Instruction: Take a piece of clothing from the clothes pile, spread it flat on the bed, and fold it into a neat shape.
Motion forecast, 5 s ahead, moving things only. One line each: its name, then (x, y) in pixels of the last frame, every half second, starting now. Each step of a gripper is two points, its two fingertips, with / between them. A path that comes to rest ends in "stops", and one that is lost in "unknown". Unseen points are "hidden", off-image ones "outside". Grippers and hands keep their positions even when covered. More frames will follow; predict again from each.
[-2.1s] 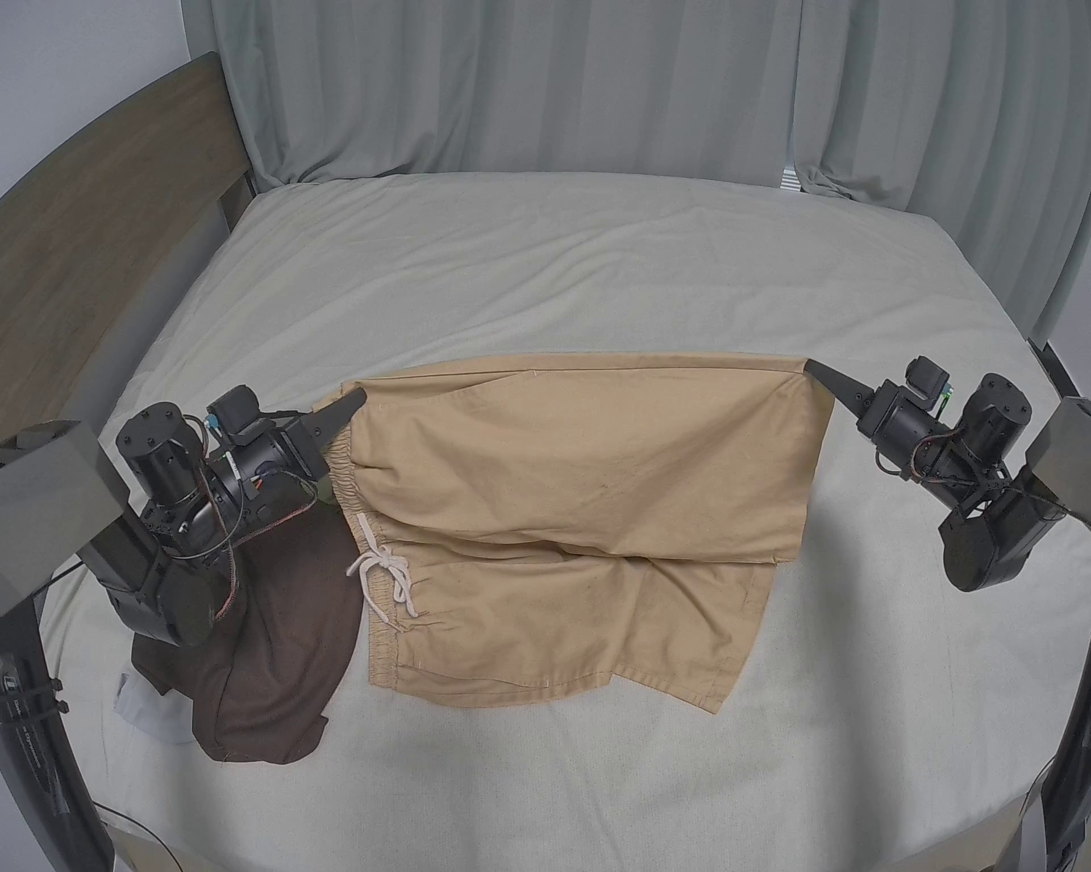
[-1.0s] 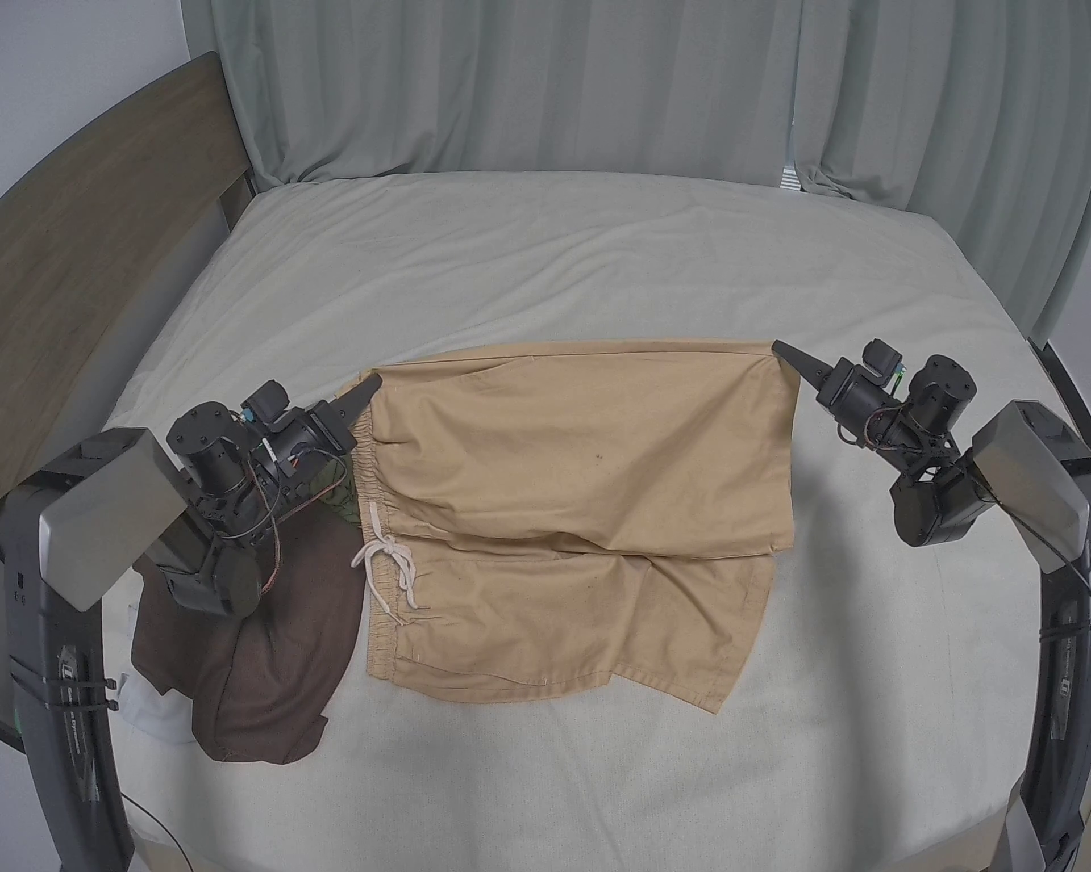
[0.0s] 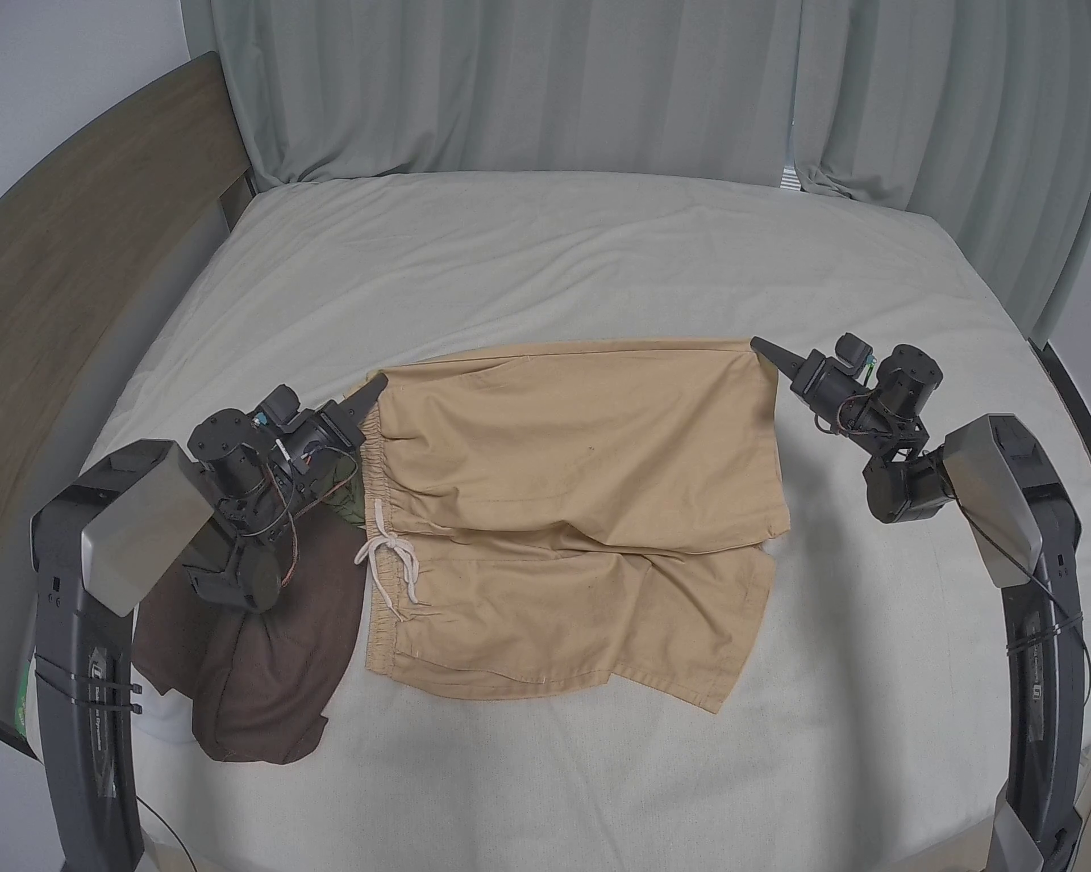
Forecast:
tan drawstring shorts: (569, 516) (563, 537) (561, 545) stops
robot's left gripper: (376, 380)/(378, 378) (368, 391)/(398, 369) (353, 421)/(384, 392) (323, 436)/(353, 407) (310, 465)/(340, 459) (330, 506)/(368, 511) (338, 515)/(377, 521) (339, 517)/(377, 522) (341, 521)/(381, 531) (343, 527)/(383, 536) (347, 561)/(387, 569)
robot's right gripper: (760, 340)/(761, 341) (749, 331)/(769, 351) (755, 375)/(779, 396) (784, 407)/(807, 429) (791, 453)/(817, 473) (776, 499)/(804, 519) (761, 536)/(791, 555) (729, 549)/(762, 567) (736, 502)/(764, 528) (749, 504)/(780, 527) (740, 578)/(782, 582)

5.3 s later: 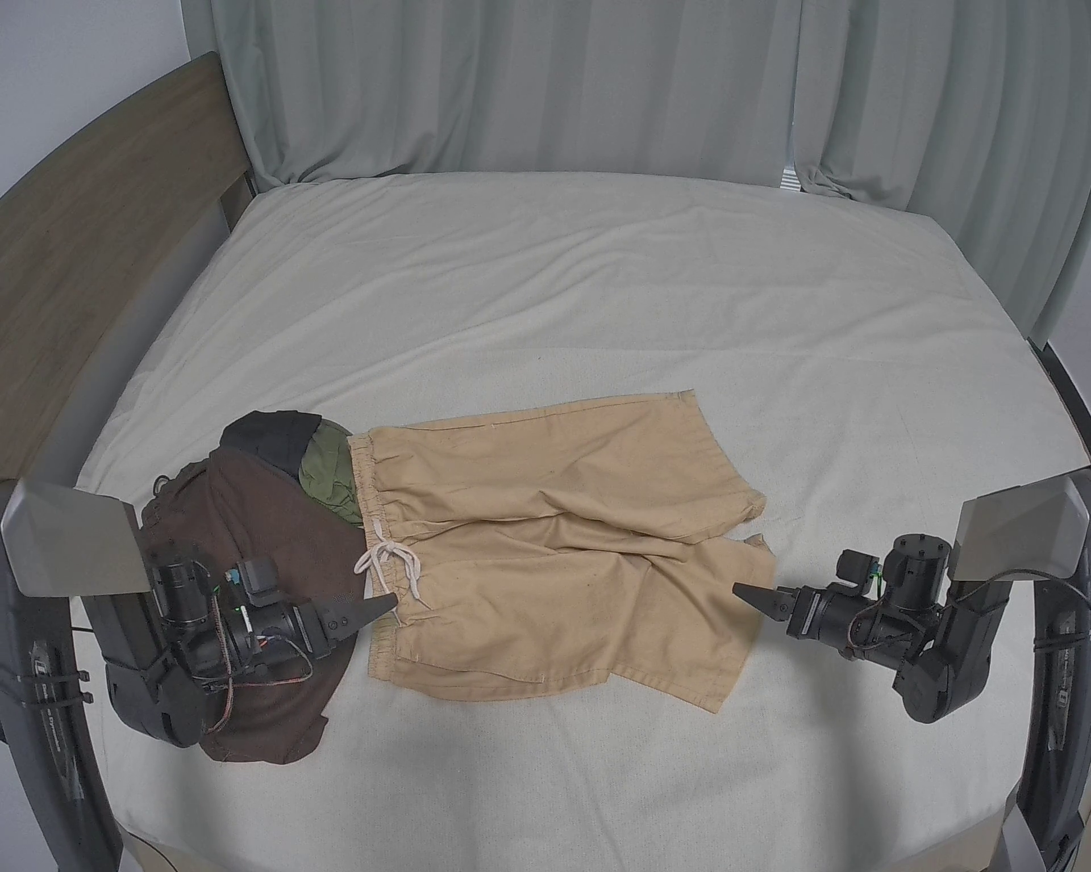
tan drawstring shorts: (561, 548) (561, 548) (561, 548) (561, 548) (561, 548) (561, 548) (561, 548) (562, 550) (562, 562) (561, 578) (561, 586)
robot's left gripper: (352, 591)/(392, 596) (362, 631)/(401, 633) (372, 651)/(412, 652) (397, 658)/(404, 658) (397, 653)/(400, 653) (397, 653)/(401, 654) (398, 652)/(401, 652) (395, 648)/(398, 648) (361, 645)/(364, 645) (344, 681)/(347, 682) (343, 696)/(346, 697)
robot's right gripper: (738, 583)/(780, 586) (740, 580)/(782, 583) (740, 578)/(783, 582) (738, 587)/(780, 590) (723, 639)/(764, 638) (690, 682)/(732, 683) (690, 690)/(709, 691) (704, 692)/(707, 692) (754, 709)/(757, 709) (773, 727)/(776, 727) (775, 736)/(777, 735)

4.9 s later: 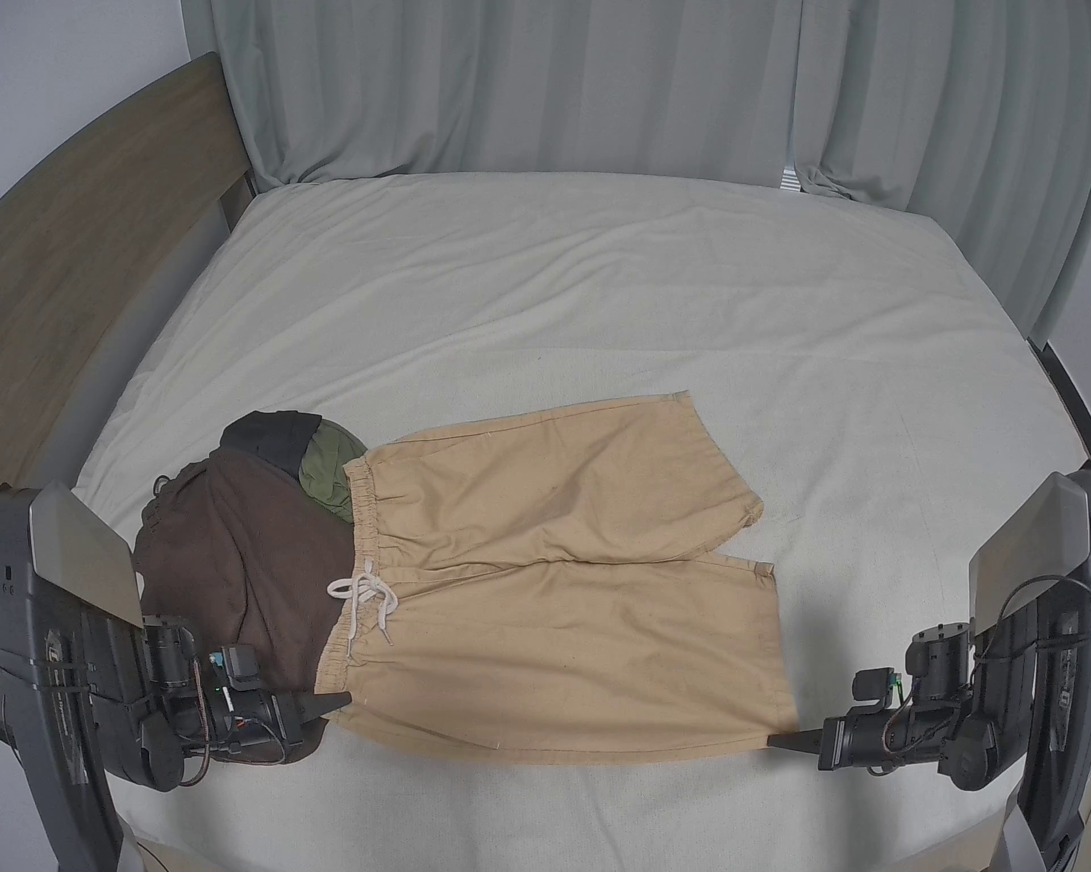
tan drawstring shorts: (561, 586) (561, 587) (561, 593) (559, 595) (560, 588) (561, 581) (561, 571) (561, 562) (559, 543) (563, 527) (567, 513)
robot's left gripper: (343, 695)/(346, 696) (345, 700)/(348, 700) (344, 717)/(347, 717) (345, 718)/(348, 720) (343, 700)/(346, 701) (354, 652)/(357, 652) (358, 621)/(360, 621) (349, 598)/(352, 598) (345, 580)/(348, 579) (341, 565)/(344, 564) (337, 549)/(340, 548)
robot's right gripper: (774, 736)/(776, 735) (777, 735)/(780, 735) (779, 743)/(782, 742) (781, 734)/(783, 733) (785, 717)/(787, 716) (783, 701)/(785, 700) (785, 674)/(787, 674) (793, 650)/(795, 649) (800, 588)/(802, 588) (806, 559)/(807, 558) (786, 464)/(787, 464)

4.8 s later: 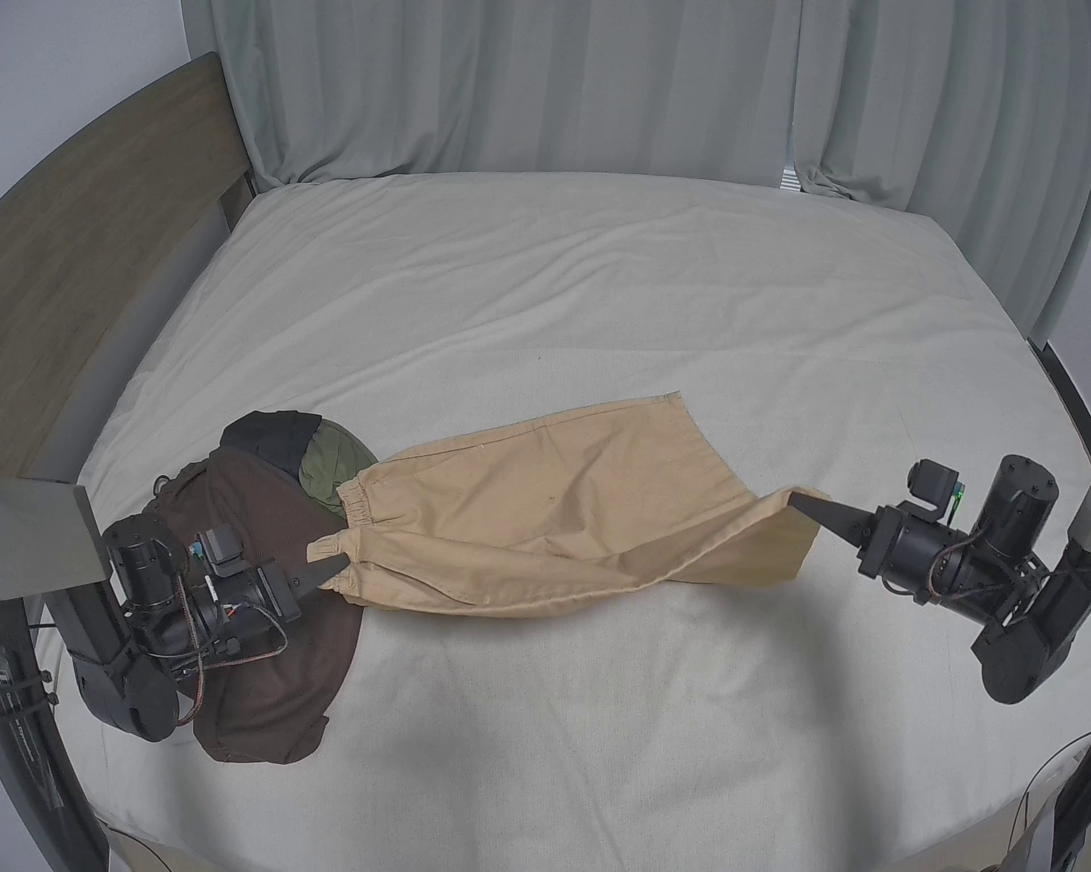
tan drawstring shorts: (566, 514) (569, 510) (570, 505) (566, 500) (564, 499) (562, 497) (558, 497) (550, 500) stops
robot's left gripper: (340, 559)/(343, 558) (339, 543)/(341, 541) (335, 524)/(337, 522) (337, 512)/(340, 509) (346, 504)/(348, 501) (348, 493)/(351, 490) (349, 493)/(352, 491) (330, 494)/(359, 462) (328, 480)/(360, 450) (329, 478)/(371, 462) (329, 481)/(375, 471)
robot's right gripper: (796, 496)/(797, 496) (778, 445)/(779, 446) (764, 403)/(765, 404) (739, 380)/(740, 381) (721, 369)/(723, 371) (709, 378)/(711, 379) (706, 382)/(708, 383) (692, 364)/(717, 383) (699, 409)/(726, 431) (724, 475)/(752, 491) (712, 515)/(743, 528)

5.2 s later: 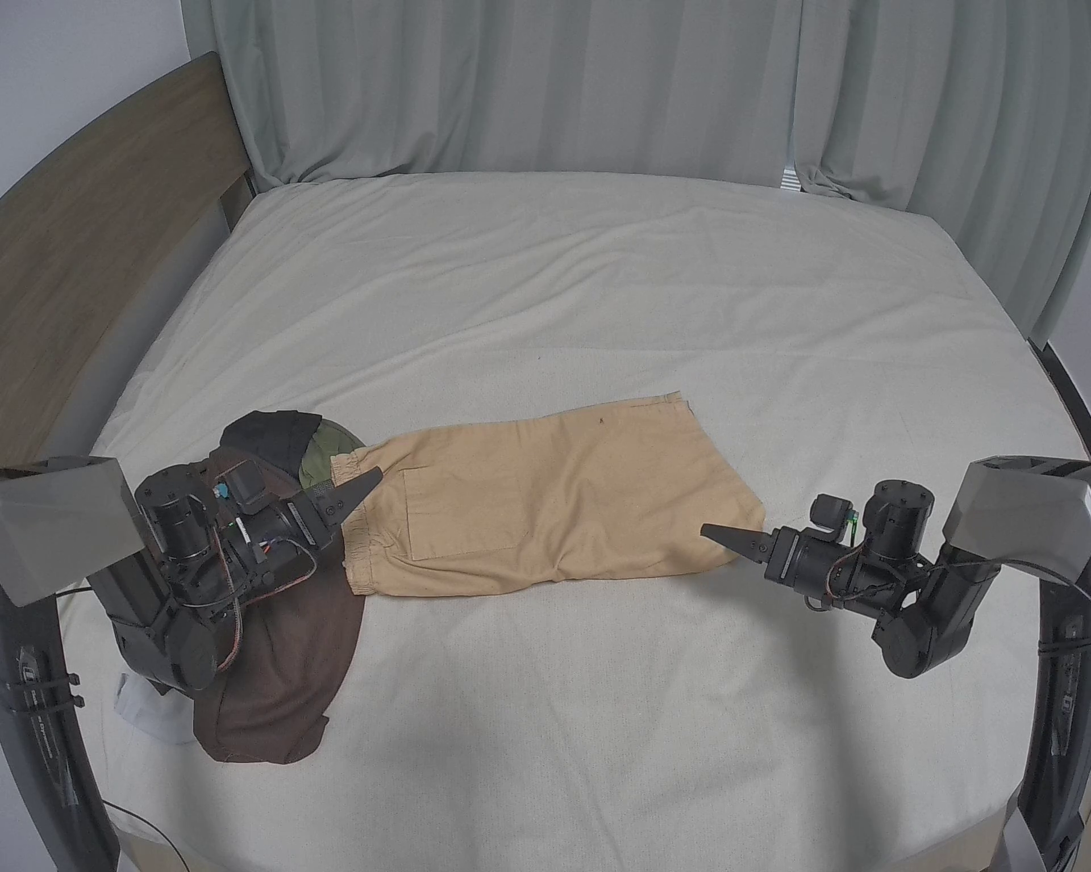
tan drawstring shorts: (547, 501) (547, 501) (547, 501) (547, 501) (547, 502) (547, 502) (566, 525) (598, 559) (630, 594) (636, 603) (636, 606)
robot's left gripper: (329, 482)/(375, 472) (330, 484)/(375, 475) (330, 486)/(376, 476) (329, 485)/(375, 475) (329, 488)/(375, 477) (334, 496)/(379, 486) (335, 502)/(381, 491) (337, 503)/(382, 492) (340, 505)/(386, 496) (360, 516)/(401, 515) (357, 515)/(397, 519)
robot's right gripper: (707, 524)/(739, 537) (691, 547)/(725, 559) (683, 558)/(718, 570) (651, 540)/(689, 557) (619, 531)/(660, 547) (638, 552)/(641, 553) (655, 568)/(659, 570) (701, 611)/(705, 611) (748, 645)/(752, 645) (728, 673)/(776, 672) (730, 721)/(780, 711)

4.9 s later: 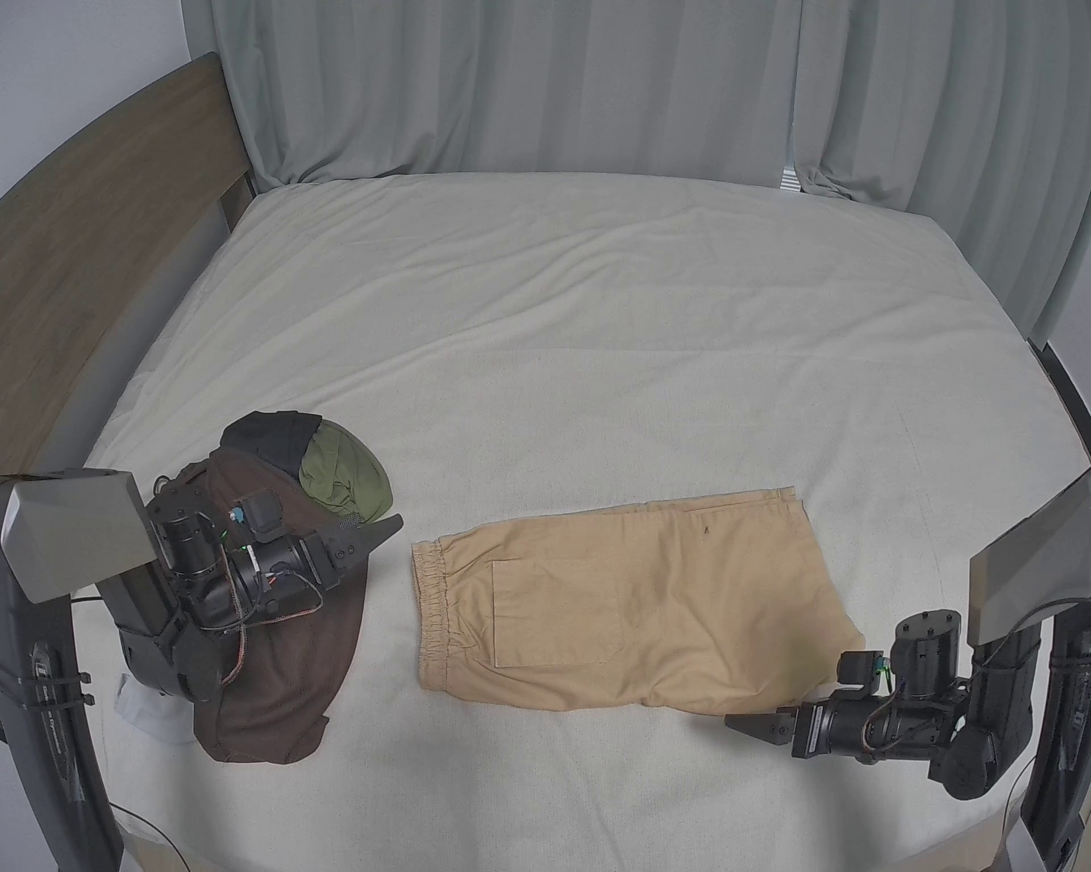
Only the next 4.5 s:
robot's left gripper: (358, 515)/(397, 520) (360, 517)/(399, 522) (361, 521)/(401, 533) (367, 533)/(407, 545) (384, 564)/(423, 575) (396, 598)/(435, 606) (415, 636)/(454, 643) (447, 628)/(488, 618) (459, 620)/(473, 617) (449, 619)/(455, 618)
robot's right gripper: (730, 714)/(780, 707) (730, 706)/(774, 688) (732, 647)/(765, 624) (747, 603)/(776, 581) (751, 598)/(780, 577) (752, 596)/(781, 575) (750, 600)/(779, 578) (748, 604)/(777, 582) (745, 608)/(775, 586) (738, 621)/(769, 600)

